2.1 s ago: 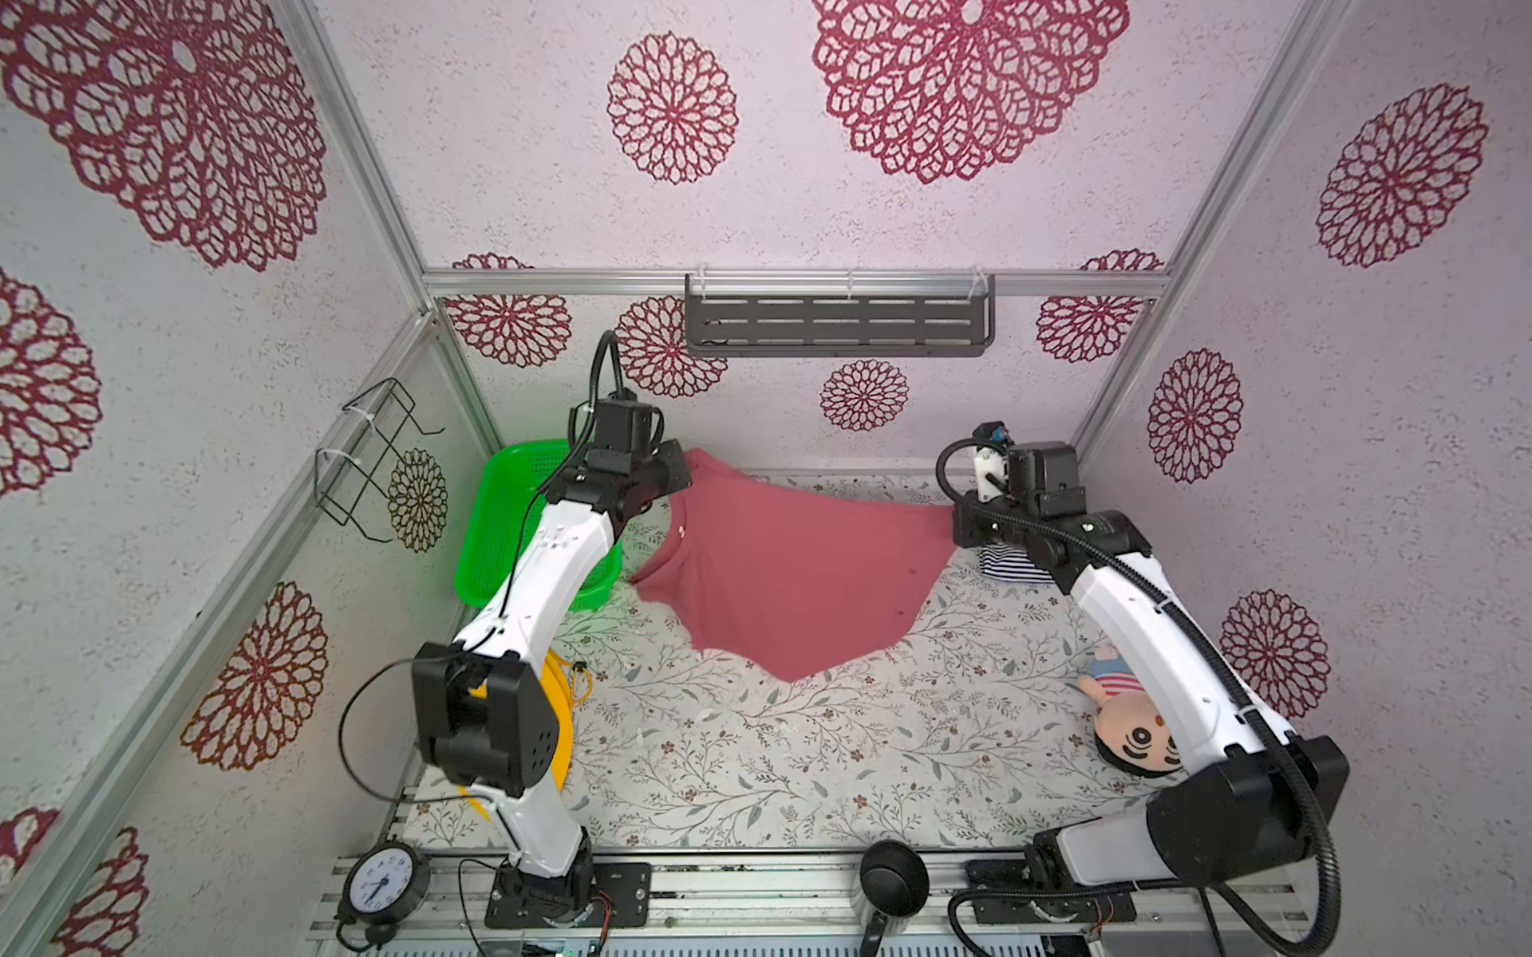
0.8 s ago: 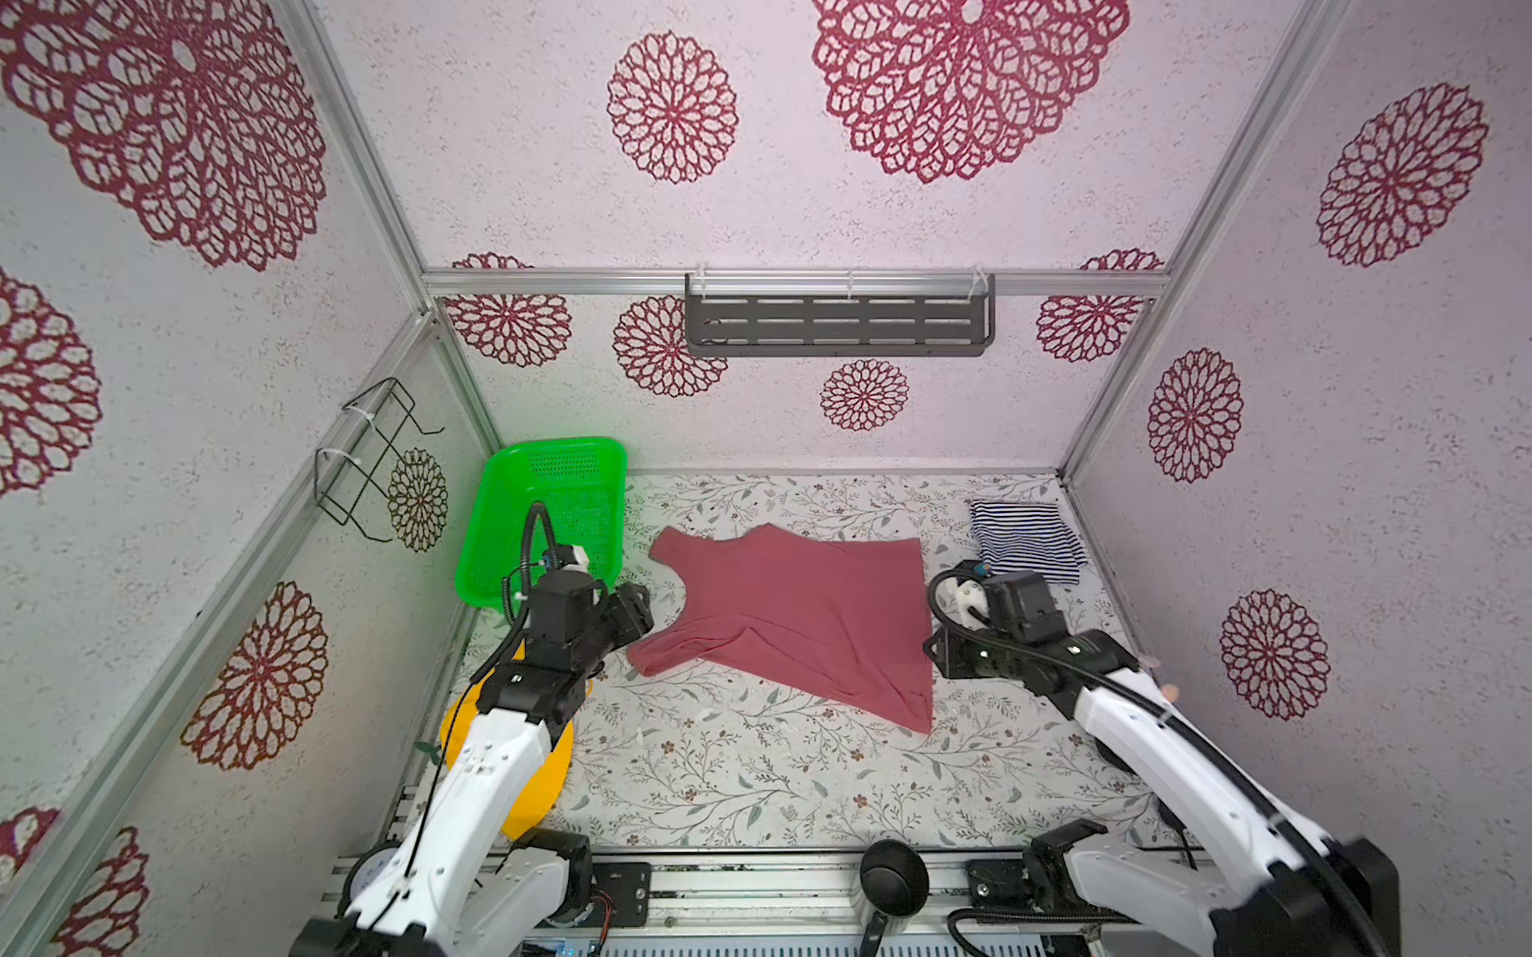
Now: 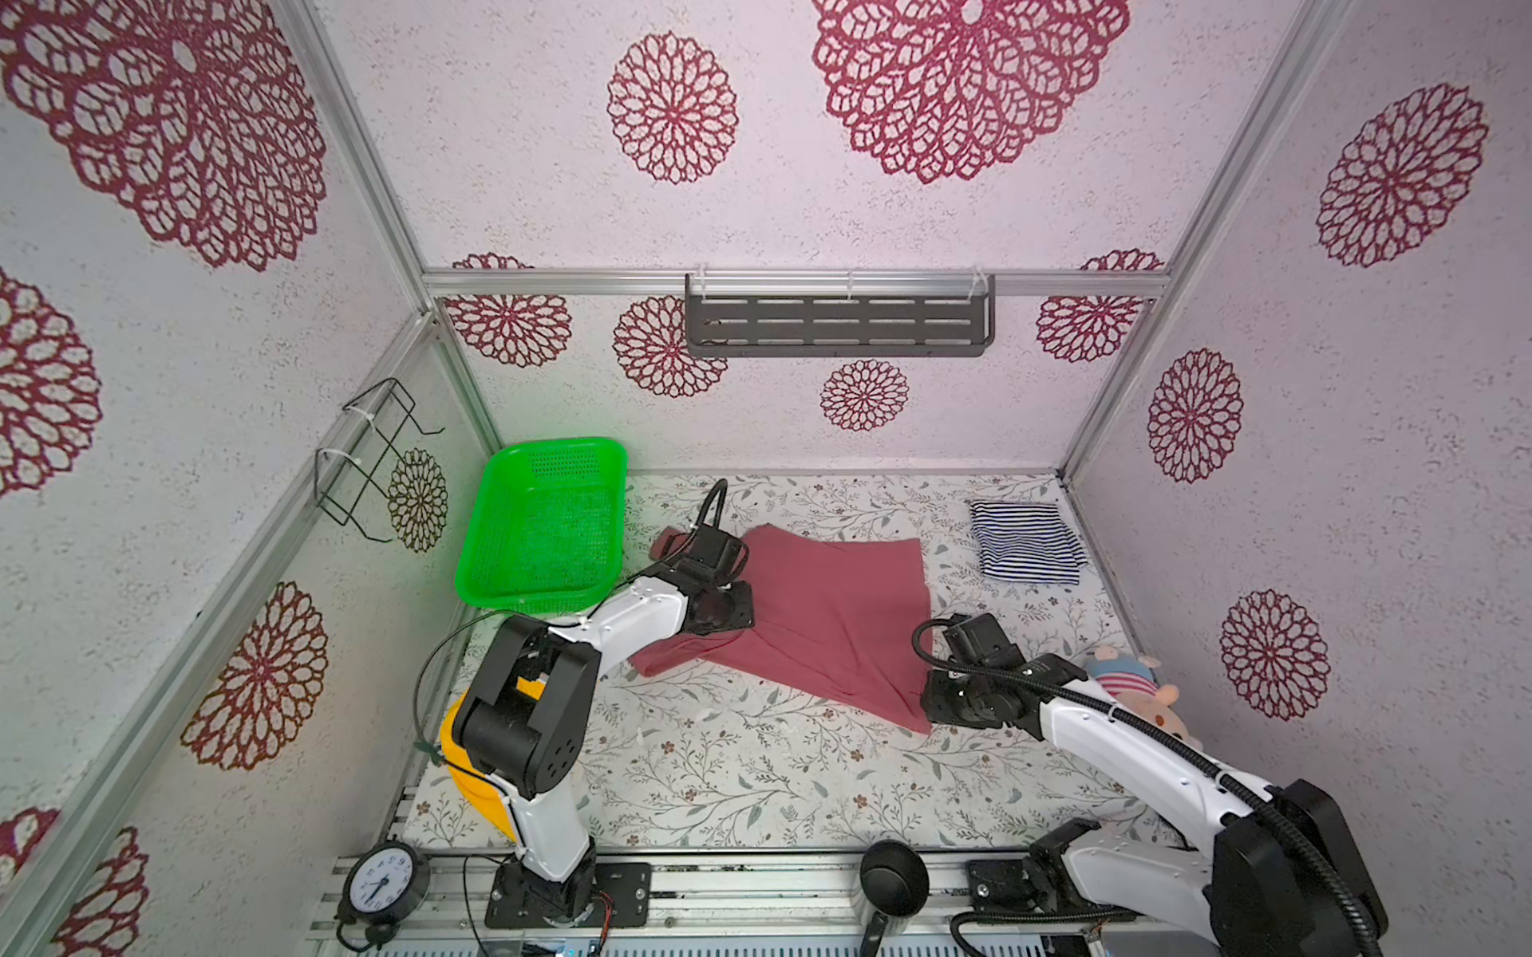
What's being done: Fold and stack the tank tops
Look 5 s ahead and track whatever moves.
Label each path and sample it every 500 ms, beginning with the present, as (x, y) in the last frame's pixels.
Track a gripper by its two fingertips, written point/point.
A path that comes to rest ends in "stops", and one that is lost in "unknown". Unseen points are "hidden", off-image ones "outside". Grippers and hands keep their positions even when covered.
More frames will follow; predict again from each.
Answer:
robot's left gripper: (722, 616)/(751, 612) (743, 628)/(764, 628) (748, 639)/(749, 639) (733, 695)/(734, 695) (701, 718)/(731, 719) (675, 728)/(704, 725) (649, 736)/(678, 728) (624, 734)/(660, 720) (642, 706)/(654, 700) stops
robot's right gripper: (923, 703)/(943, 706) (928, 700)/(953, 706) (933, 698)/(958, 705) (934, 711)/(950, 714) (925, 732)/(943, 737) (932, 740)/(933, 740) (955, 750)/(959, 751) (922, 699)/(942, 704) (916, 710)/(924, 712) (981, 717)/(989, 720) (939, 711)/(955, 715)

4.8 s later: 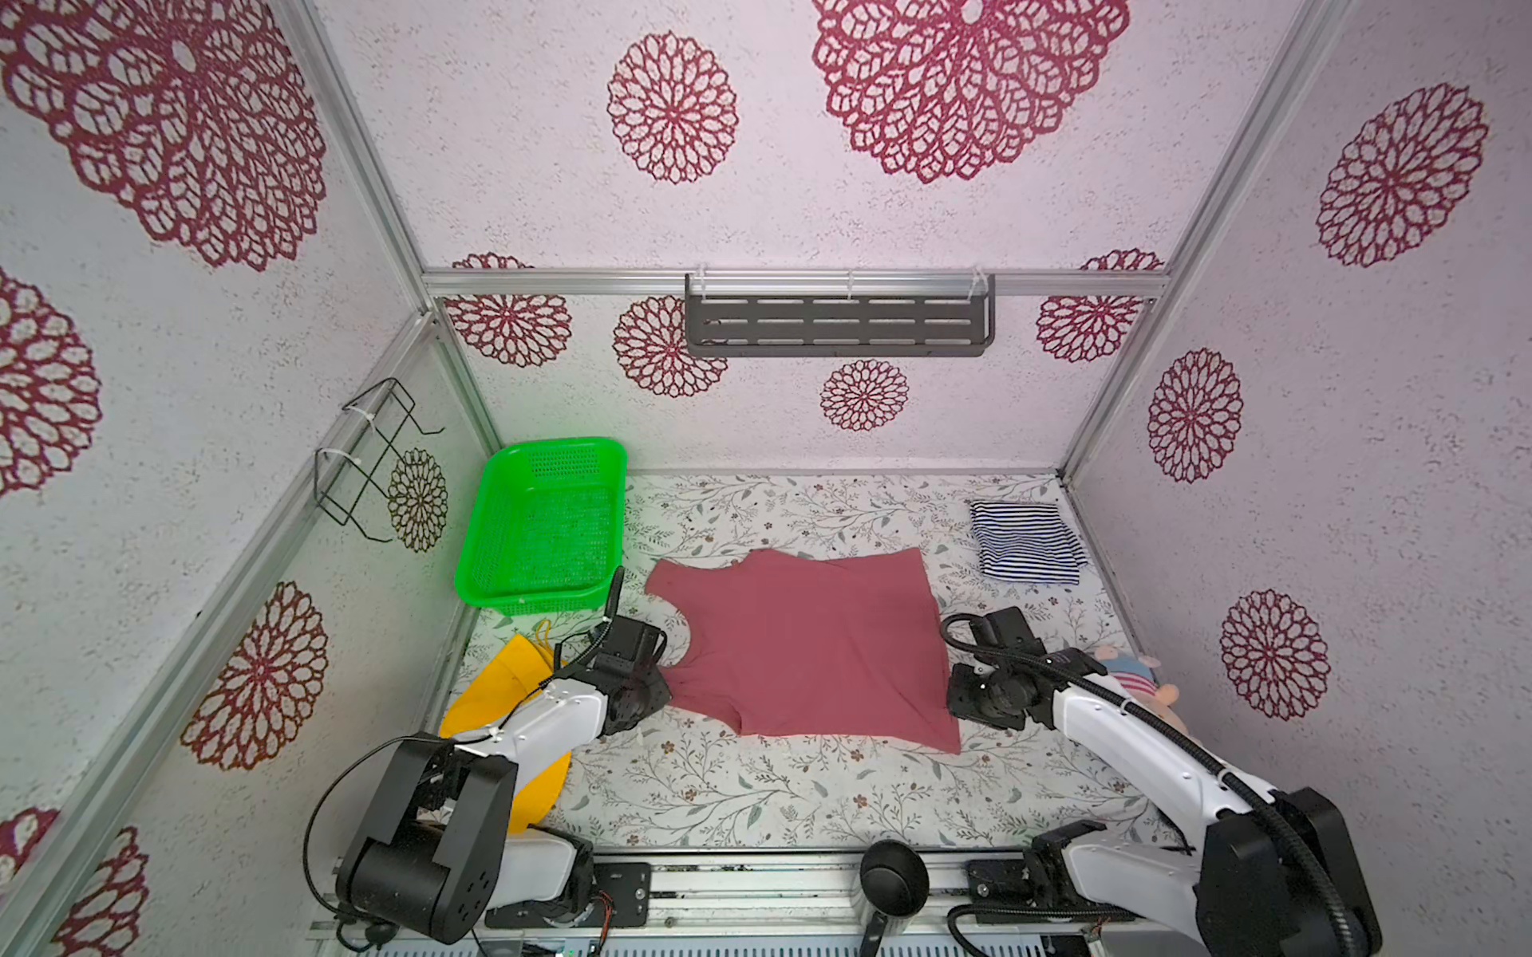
robot's left gripper: (642, 704)/(652, 697) (642, 703)/(652, 697) (642, 704)/(652, 697) (642, 703)/(651, 698) (639, 718)/(646, 713) (623, 731)/(648, 715) (619, 728)/(651, 708) (639, 711)/(640, 710) (628, 713)/(653, 693) (644, 714)/(683, 688) (726, 708)/(763, 686)
robot's right gripper: (948, 702)/(968, 708) (946, 713)/(953, 714) (945, 711)/(946, 711) (966, 713)/(967, 714) (953, 653)/(962, 655) (911, 564)/(912, 564) (913, 554)/(914, 554) (919, 544)/(919, 544) (907, 541)/(929, 545) (948, 632)/(973, 637) (948, 727)/(975, 739)

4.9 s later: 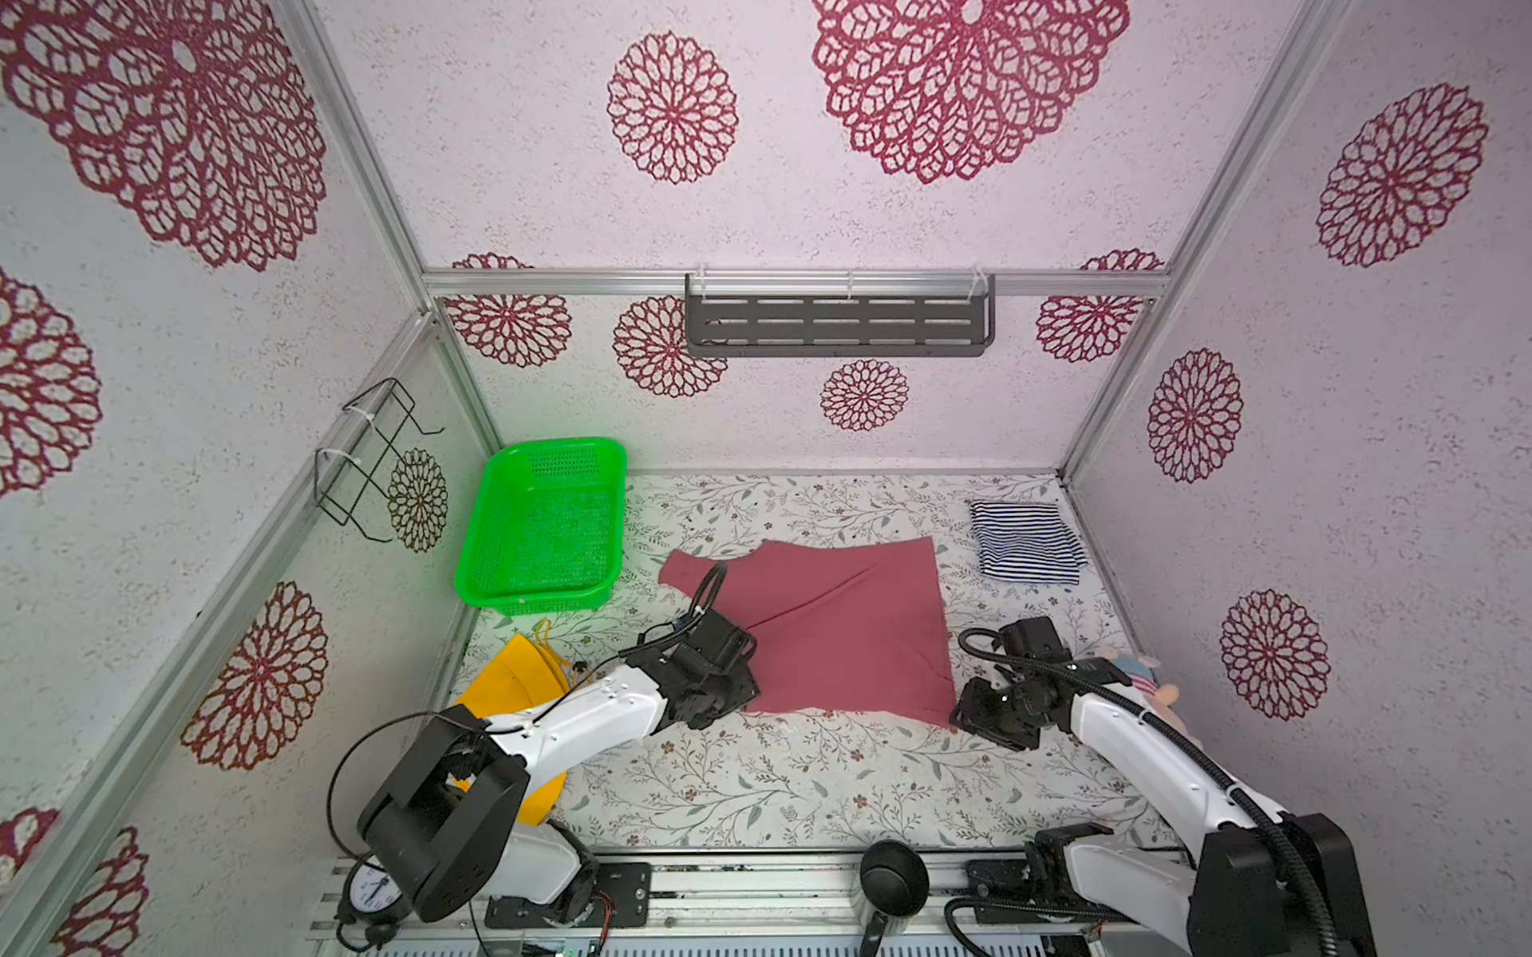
robot's left gripper: (722, 703)/(753, 685) (731, 724)/(767, 704) (737, 714)/(760, 699) (746, 708)/(754, 703) (747, 714)/(748, 713) (741, 723)/(743, 722) (750, 705)/(752, 704) (740, 666)/(742, 666) (740, 641)/(742, 640) (738, 628)/(740, 628) (690, 609)/(735, 601)
robot's right gripper: (951, 721)/(977, 731) (946, 720)/(971, 731) (949, 720)/(965, 727) (946, 719)/(966, 728) (938, 727)/(961, 736) (951, 732)/(953, 733) (952, 719)/(953, 720) (948, 685)/(949, 686) (944, 659)/(945, 660) (935, 639)/(936, 639) (929, 628)/(953, 629)

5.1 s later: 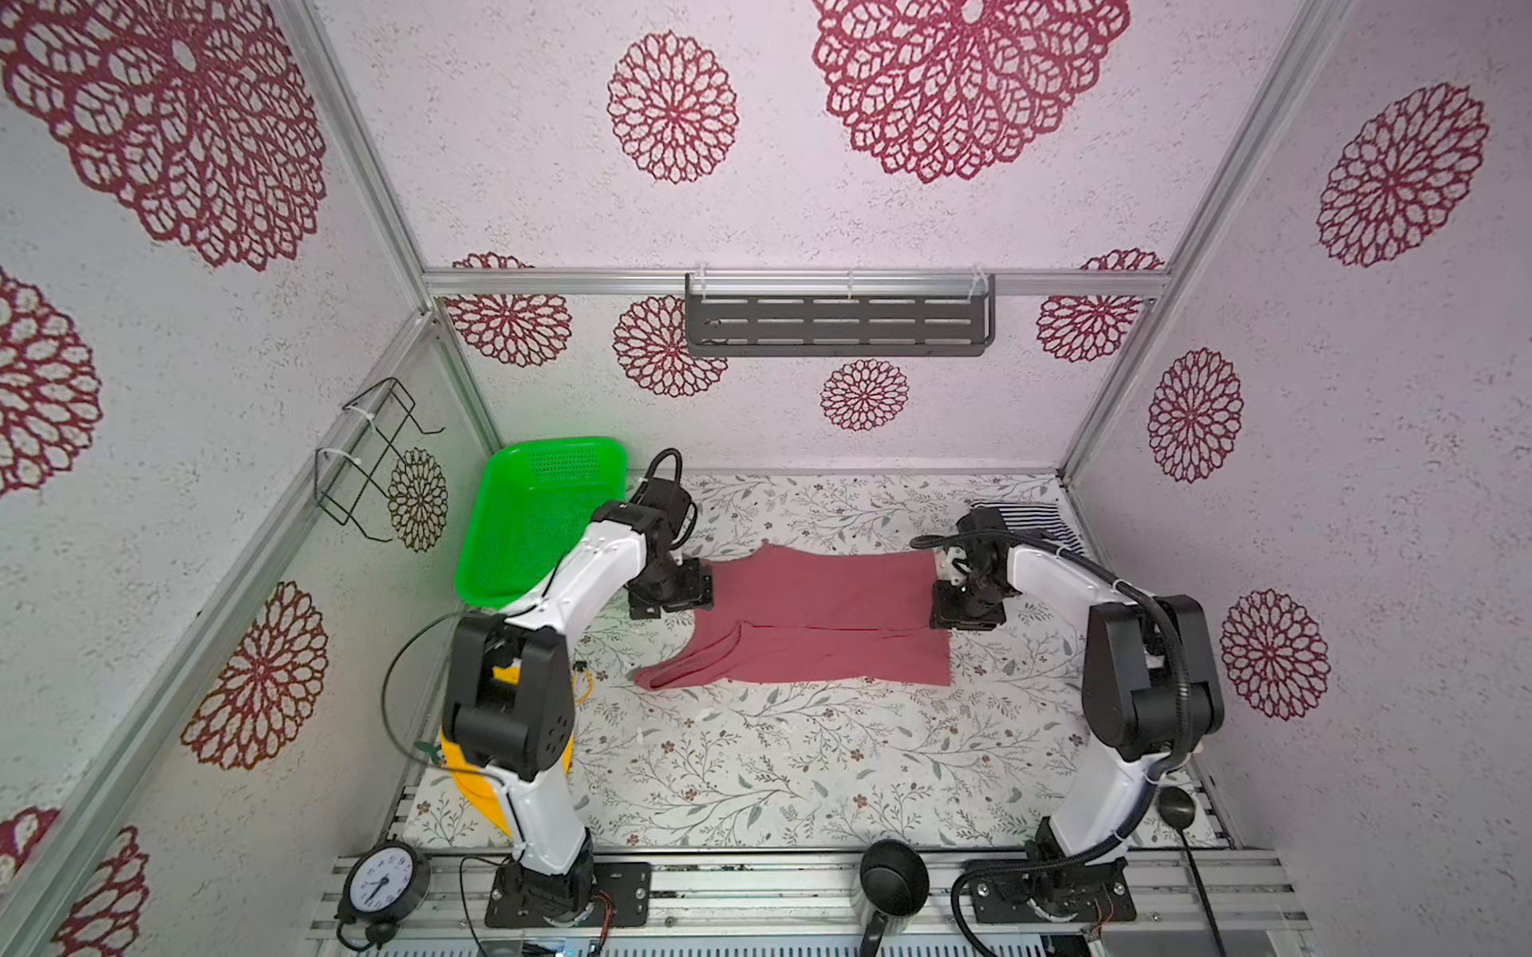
robot's left gripper: (665, 616)/(712, 608) (612, 706)/(661, 695) (637, 691)/(658, 687) (647, 671)/(649, 671) (642, 658)/(643, 658) (609, 660)/(643, 654) (659, 599)/(688, 596) (628, 622)/(667, 615) (642, 644)/(651, 640) (642, 650)/(642, 650) (613, 656)/(653, 639)
robot's right gripper: (933, 625)/(958, 626) (938, 646)/(964, 649) (939, 644)/(964, 647) (939, 645)/(964, 647) (941, 644)/(965, 646) (936, 651)/(959, 653) (923, 649)/(941, 650) (926, 648)/(929, 648) (929, 640)/(930, 640) (928, 619)/(930, 619) (925, 620)/(947, 620)

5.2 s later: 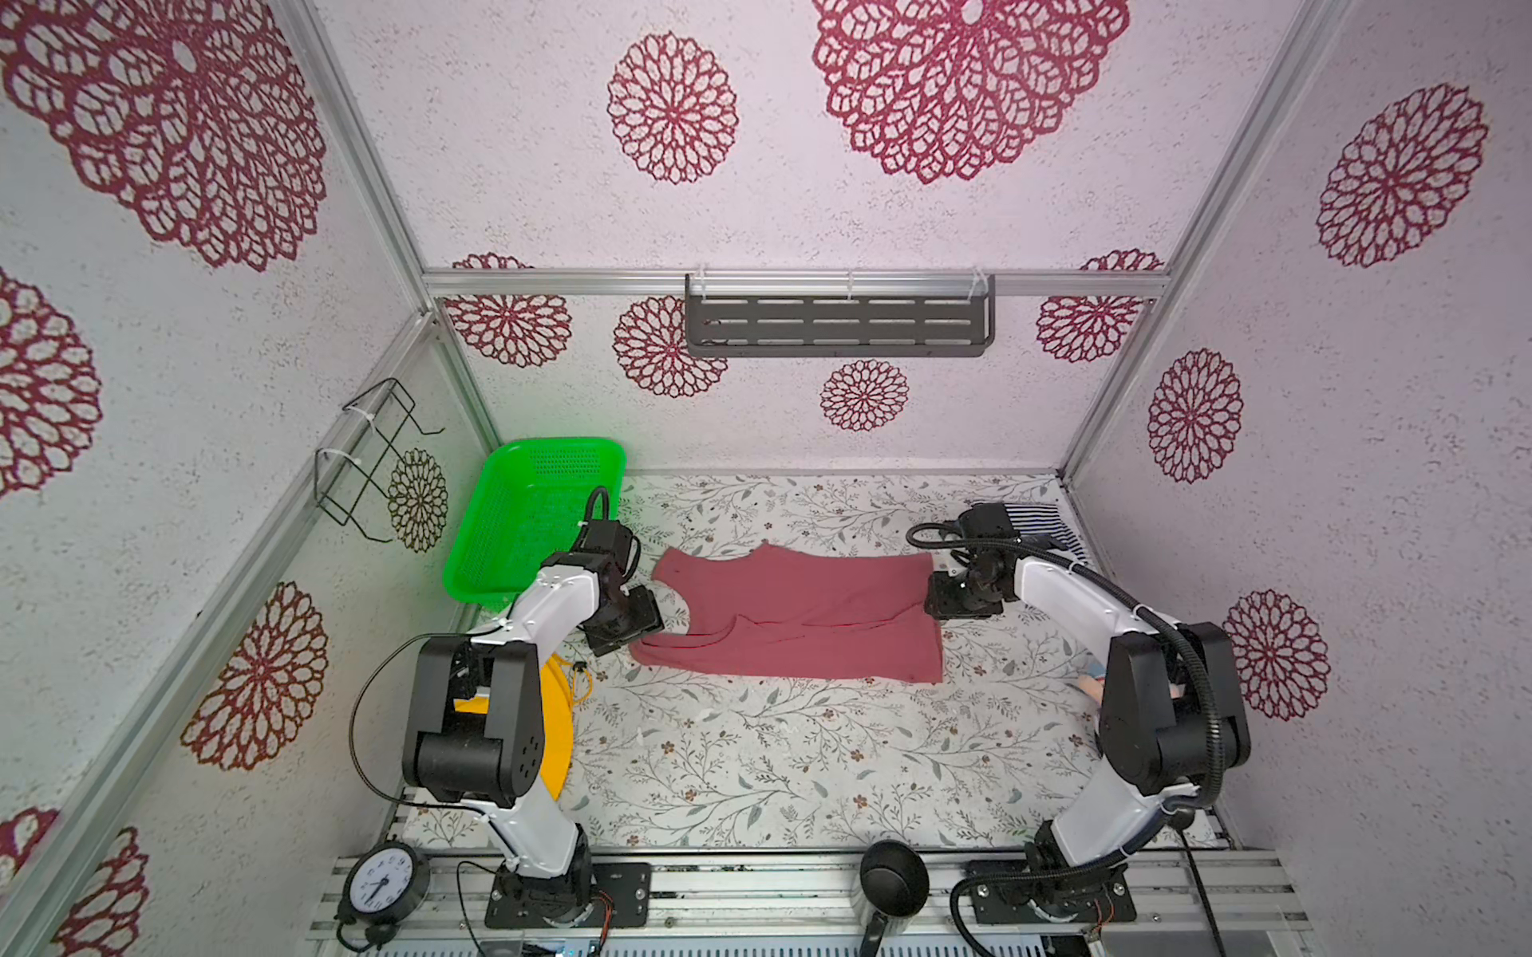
robot's left gripper: (621, 645)/(656, 629) (644, 652)/(646, 652) (643, 647)/(644, 646) (604, 632)/(640, 618) (706, 561)/(740, 556) (648, 615)/(683, 604) (620, 619)/(659, 599) (643, 612)/(665, 600) (658, 631)/(659, 631) (635, 681)/(636, 680) (627, 690)/(633, 686)
robot's right gripper: (927, 609)/(949, 608) (928, 618)/(951, 618) (927, 618)/(949, 617) (924, 603)/(951, 603) (918, 568)/(947, 566) (912, 591)/(938, 591) (913, 665)/(944, 668) (922, 675)/(954, 679) (922, 673)/(934, 675) (943, 678)/(945, 678) (943, 681)/(952, 683)

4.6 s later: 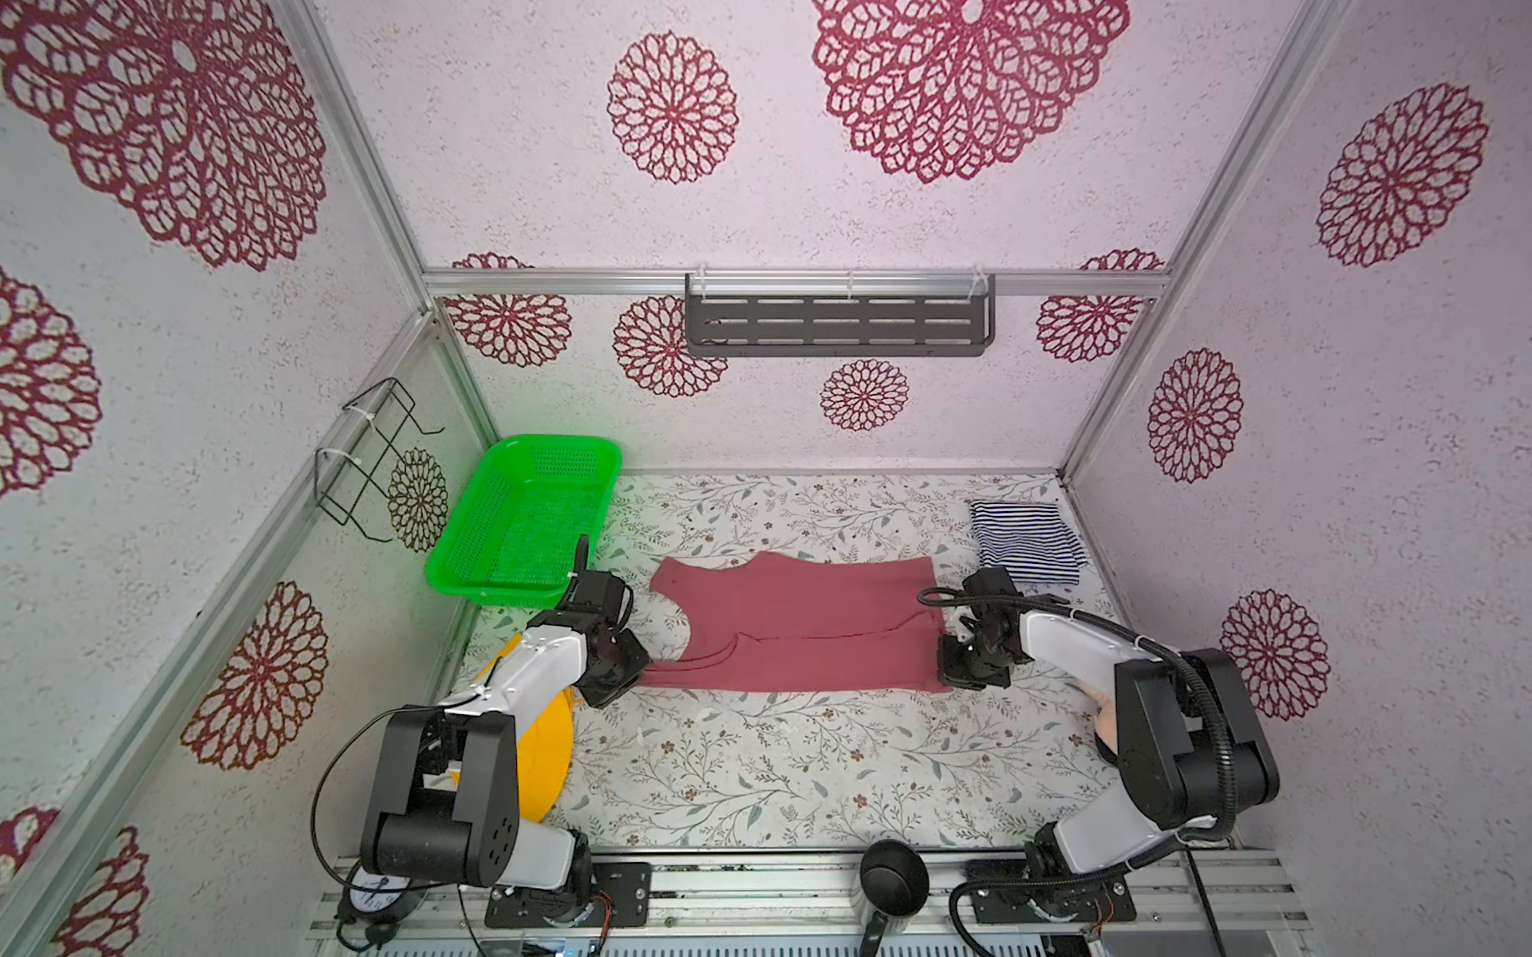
robot's left gripper: (633, 683)/(633, 682) (620, 695)/(637, 682) (594, 625)/(633, 603) (740, 541)/(773, 539) (748, 548)/(775, 544) (754, 562)/(770, 560) (763, 559)/(764, 559) (754, 560)/(755, 560) (748, 578)/(750, 578) (737, 607)/(739, 606) (718, 618)/(750, 610)
robot's right gripper: (946, 681)/(947, 681) (939, 679)/(956, 681) (943, 627)/(978, 631) (929, 566)/(955, 569) (922, 574)/(945, 576) (921, 570)/(943, 572) (929, 568)/(929, 568) (932, 567)/(933, 567) (940, 587)/(941, 587) (942, 606)/(943, 606) (939, 609)/(963, 603)

